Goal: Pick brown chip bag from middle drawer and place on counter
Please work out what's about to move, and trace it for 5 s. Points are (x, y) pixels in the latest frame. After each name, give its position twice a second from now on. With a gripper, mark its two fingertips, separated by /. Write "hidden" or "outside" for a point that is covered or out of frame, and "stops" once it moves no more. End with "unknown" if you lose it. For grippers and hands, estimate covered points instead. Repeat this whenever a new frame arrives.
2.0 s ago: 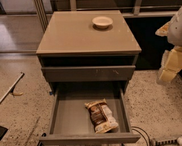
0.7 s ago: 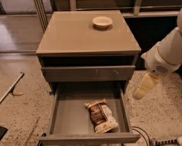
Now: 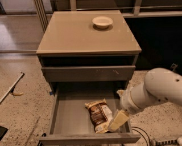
brown chip bag: (101, 116) (101, 116) (101, 116) (101, 116) (101, 116) (101, 116) (101, 116) (101, 117) (102, 117) (104, 115) (109, 108)
robot gripper: (110, 130)/(117, 92) (97, 128)/(106, 96) (90, 117)/(100, 92) (89, 115)/(100, 93) (90, 117)/(102, 96) (91, 119)/(103, 99) (92, 118)/(100, 103) (92, 117)/(100, 105) (94, 115)/(99, 107) (97, 111)/(101, 105) (102, 104)/(105, 98)

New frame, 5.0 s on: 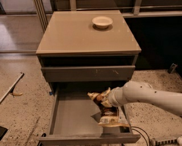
brown chip bag: (109, 108) (116, 95) (121, 76) (123, 54) (116, 42) (104, 34) (95, 29) (95, 30) (95, 30) (93, 32) (91, 34)
robot gripper: (102, 104)/(105, 98) (108, 90)/(111, 83) (111, 71)/(114, 64) (112, 50)/(116, 41) (105, 37)/(109, 28) (94, 28)/(98, 20) (86, 23)/(89, 15) (86, 23)/(90, 16) (87, 24)/(90, 16) (86, 27)/(89, 20) (85, 31)/(88, 23)

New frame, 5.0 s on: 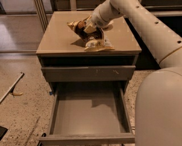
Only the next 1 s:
robot gripper: (85, 31)/(88, 23) (83, 33)/(88, 21) (82, 40)/(90, 15)

